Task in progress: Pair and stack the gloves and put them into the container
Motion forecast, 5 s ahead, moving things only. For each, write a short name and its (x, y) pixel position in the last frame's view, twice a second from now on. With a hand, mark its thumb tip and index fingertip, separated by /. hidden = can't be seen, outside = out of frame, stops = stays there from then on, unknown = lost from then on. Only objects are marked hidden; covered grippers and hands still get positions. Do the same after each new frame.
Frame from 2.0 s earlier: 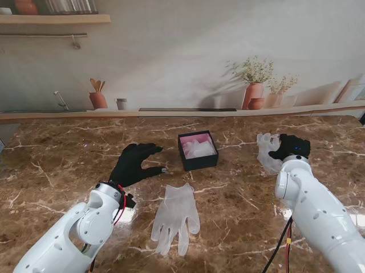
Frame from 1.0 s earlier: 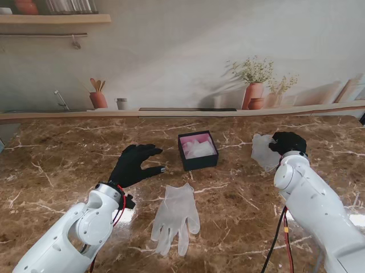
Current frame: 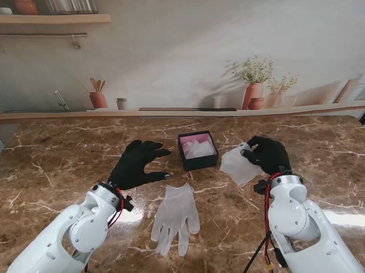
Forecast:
translucent white glove: (242, 164) (228, 166) (214, 168) (201, 171) (200, 173) (197, 172) (193, 166) (190, 163) (192, 162) (189, 164) (189, 165)
left black robot hand: (169, 176)/(171, 152) (176, 175)/(178, 158) (184, 173)/(185, 163) (190, 172)/(193, 167) (190, 178)/(191, 151) (193, 175)/(192, 151) (190, 169)/(183, 156) (188, 165)/(180, 155) (190, 168)/(182, 155) (189, 173)/(177, 160) (188, 176)/(177, 161)
right black robot hand: (242, 152)/(247, 145) (228, 153)/(234, 147) (213, 155)/(221, 148) (200, 156)/(208, 150) (198, 159)/(206, 152) (192, 162)/(199, 152) (205, 158)/(211, 143) (198, 178)/(198, 189) (193, 176)/(197, 183) (196, 166)/(201, 158) (195, 165)/(201, 156)

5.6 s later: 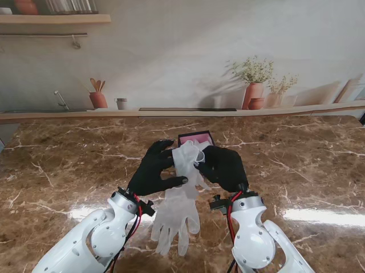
translucent white glove: (189, 167) (202, 180) (185, 205) (183, 211) (176, 229) (169, 235) (170, 223) (174, 219) (173, 217) stops
left black robot hand: (186, 180)/(177, 161) (171, 176)/(170, 153) (174, 191)/(177, 167) (171, 200)/(167, 183) (162, 225)/(161, 209) (154, 234)/(145, 224) (160, 209)/(149, 202) (165, 201)/(159, 192) (163, 196)/(158, 187) (162, 194)/(162, 180) (159, 190)/(157, 172)
right black robot hand: (195, 164)/(201, 154) (199, 163)/(205, 150) (190, 191)/(192, 177) (193, 197)/(194, 184) (189, 216)/(190, 202) (178, 223)/(179, 211) (178, 201)/(180, 190) (182, 189)/(184, 181) (182, 191)/(185, 184) (183, 189)/(189, 182) (180, 189)/(189, 173)

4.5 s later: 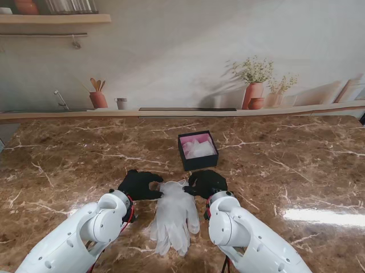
translucent white glove: (172, 216) (172, 216) (172, 216) (172, 218) (176, 205) (180, 201) (180, 204) (180, 209) (179, 211) stops
translucent white glove: (176, 217) (176, 217) (176, 217) (175, 219) (178, 206) (182, 203) (182, 206) (181, 210) (180, 213) stops
left black robot hand: (163, 195)/(163, 180) (159, 190)/(157, 173) (157, 187)/(157, 168) (157, 186)/(156, 167) (157, 184)/(156, 166) (157, 181)/(155, 164) stops
right black robot hand: (184, 189)/(189, 183) (181, 189)/(189, 173) (174, 194)/(180, 174) (181, 199)/(178, 181) (182, 181)/(180, 171) (185, 184)/(182, 174) (183, 195)/(180, 185) (179, 207)/(177, 197) (177, 210)/(171, 201) (179, 197)/(160, 191) (181, 204)/(165, 197)

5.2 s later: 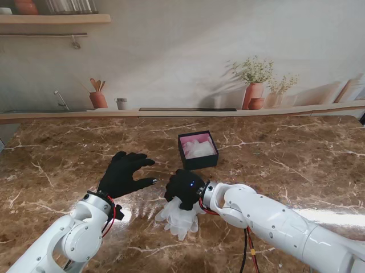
translucent white glove: (180, 215) (180, 207) (185, 207) (183, 213) (184, 215) (185, 210) (187, 188) (196, 158) (199, 146) stops
translucent white glove: (180, 216) (181, 208) (186, 208) (184, 214) (183, 216) (184, 211) (187, 189) (195, 159) (199, 147) stops
right black robot hand: (181, 207)/(168, 200) (184, 198)/(173, 190) (194, 202)/(186, 195) (193, 221)/(186, 212) (197, 220)/(189, 216) (198, 210)/(192, 209) (200, 187)/(193, 186) (207, 156)/(200, 155) (206, 143)/(199, 143) (200, 144)/(193, 142) (198, 146)/(191, 144)

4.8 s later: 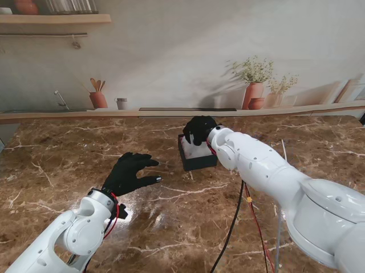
right black robot hand: (197, 144)/(189, 142) (200, 149)/(193, 147) (194, 154)/(188, 147) (194, 151)/(189, 140) (194, 142)/(192, 128) (195, 142)/(195, 130) (197, 143)/(196, 134) (198, 144)/(195, 141) (197, 152)/(192, 150) (196, 155)/(191, 153) (192, 151)/(189, 147)

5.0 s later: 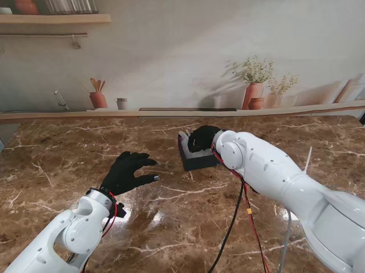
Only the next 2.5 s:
left black robot hand: (159, 177)/(156, 162) (161, 174)/(159, 159) (166, 167)/(164, 152) (172, 160)/(171, 144) (171, 159)/(172, 142) (168, 160)/(169, 142)
right black robot hand: (192, 151)/(189, 147) (195, 140)/(192, 136) (203, 143)/(202, 133) (211, 153)/(211, 137) (217, 157)/(213, 141) (220, 157)/(216, 138)

